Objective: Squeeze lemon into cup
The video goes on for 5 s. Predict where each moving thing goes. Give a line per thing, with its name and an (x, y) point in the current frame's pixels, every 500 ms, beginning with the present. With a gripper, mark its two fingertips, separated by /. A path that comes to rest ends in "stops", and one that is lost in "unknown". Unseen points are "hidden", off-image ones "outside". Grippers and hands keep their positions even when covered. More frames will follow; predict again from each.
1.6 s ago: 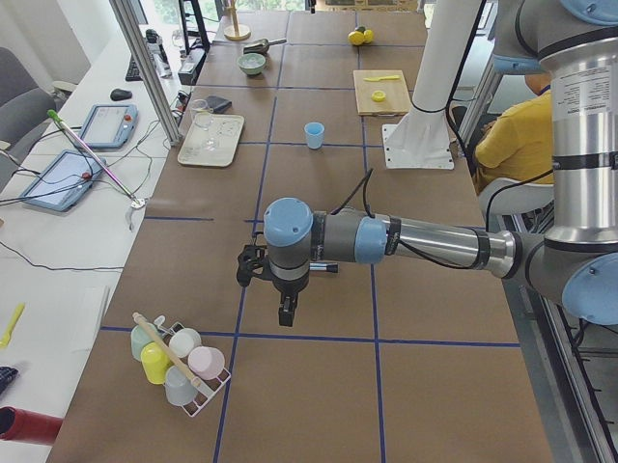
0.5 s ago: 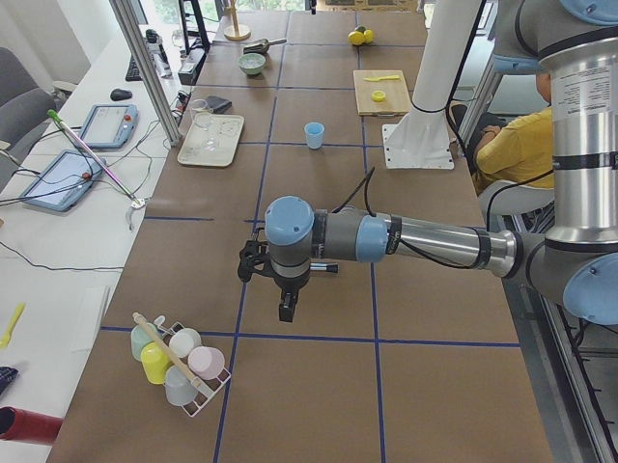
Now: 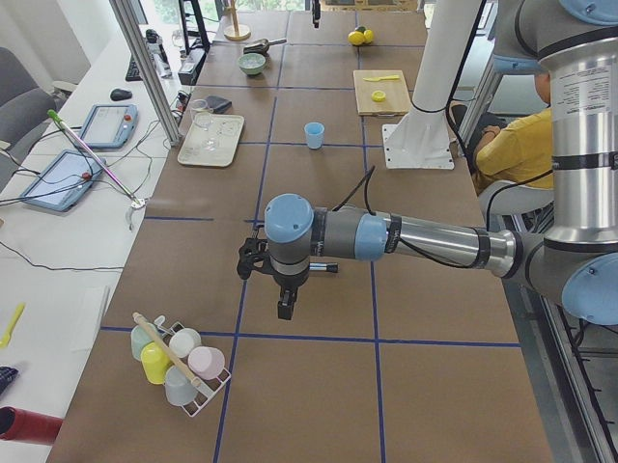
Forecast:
robot's left gripper: (288, 314)/(296, 280) (288, 311)/(296, 278) (279, 307)/(291, 275) stops
robot's right gripper: (316, 28)/(315, 23) (327, 47)/(325, 43) (345, 74)/(343, 68) (365, 92)/(363, 83) (374, 99)/(372, 88) (376, 98)/(376, 87) (379, 100)/(379, 89) stops

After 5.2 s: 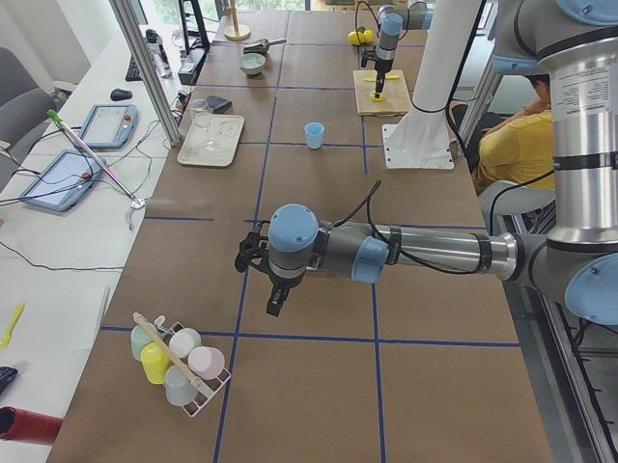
lemon slice: (379, 95) (377, 94) (365, 96) (353, 98) (339, 103) (320, 116) hidden hidden hidden hidden hidden
robot's left gripper: (276, 308)/(290, 276) (276, 308)/(290, 276) (277, 307)/(290, 275) (277, 307)/(290, 275) (281, 310)/(294, 277) (282, 310)/(294, 278) (281, 309)/(294, 276) (281, 308)/(294, 276) (280, 306)/(294, 274) (278, 294)/(293, 264) (280, 274)/(291, 247)
robot's right gripper: (376, 99)/(377, 92) (376, 96)/(376, 90) (370, 93)/(371, 87) (359, 95)/(361, 91) (338, 105)/(341, 101) (317, 119)/(322, 115) (312, 126)/(317, 121) (311, 127)/(316, 122) (310, 127)/(317, 120) (310, 102)/(316, 96) (315, 66)/(319, 58)

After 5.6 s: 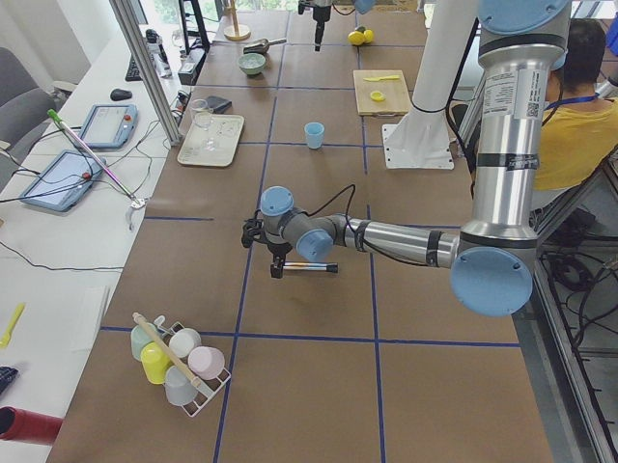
steel muddler with black tip: (305, 267) (305, 267) (305, 267) (305, 267) (305, 267) (307, 237) (309, 202) (313, 149) (317, 100) (309, 105) (307, 109)
robot's left gripper: (279, 276)/(285, 254) (283, 278)/(287, 258) (284, 278)/(288, 261) (285, 277)/(288, 262) (288, 275)/(291, 262) (288, 260)/(289, 253) (291, 204)/(294, 198) (301, 134)/(305, 129) (303, 92)/(308, 87) (293, 95)/(297, 90) (300, 96)/(304, 91)

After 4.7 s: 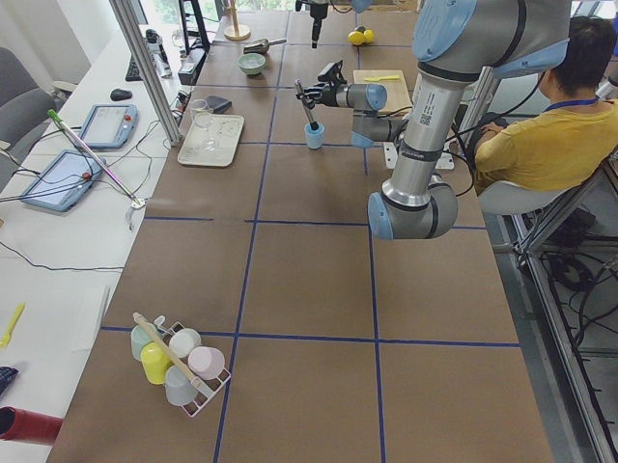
steel muddler with black tip: (307, 106) (307, 110) (306, 114) (307, 117) (309, 119) (305, 99) (301, 76) (299, 111) (296, 147) (296, 181) (299, 209)
robot's left gripper: (297, 97)/(301, 93) (300, 95)/(304, 91) (298, 100)/(302, 96) (299, 110)/(302, 106) (301, 111)/(305, 107) (303, 96)/(306, 93) (295, 65)/(299, 61) (279, 92)/(284, 89) (271, 142)/(276, 140) (280, 185)/(282, 180) (287, 221)/(289, 215)

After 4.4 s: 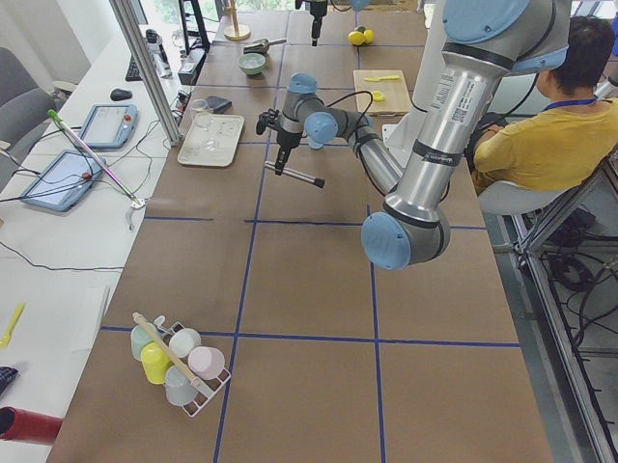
steel muddler with black tip: (295, 174) (298, 202) (302, 230) (303, 247) (302, 255) (301, 259) stops
robot's left gripper: (278, 175)/(280, 170) (284, 213)/(286, 208) (289, 236)/(291, 230) (285, 261)/(287, 255) (285, 265)/(285, 259) (285, 265)/(286, 259) (285, 266)/(286, 259) (282, 269)/(285, 252) (259, 254)/(263, 231) (254, 261)/(260, 233) (253, 287)/(262, 256)
robot's right gripper: (315, 47)/(317, 39) (315, 47)/(317, 39) (315, 46)/(318, 38) (315, 45)/(318, 37) (315, 45)/(318, 37) (315, 45)/(318, 37) (315, 45)/(318, 37) (315, 45)/(318, 37) (312, 35)/(314, 28) (307, 20)/(308, 13) (309, 11)/(309, 4)

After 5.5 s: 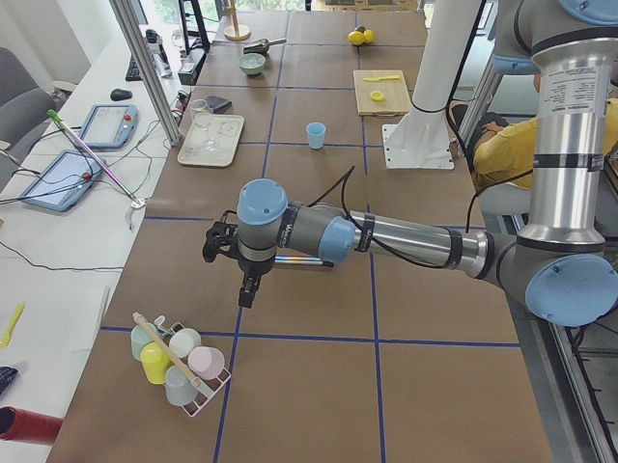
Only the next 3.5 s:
robot's left gripper: (248, 302)/(259, 270) (255, 315)/(270, 283) (257, 326)/(274, 295) (260, 334)/(278, 302) (269, 338)/(280, 303) (280, 347)/(288, 310) stops

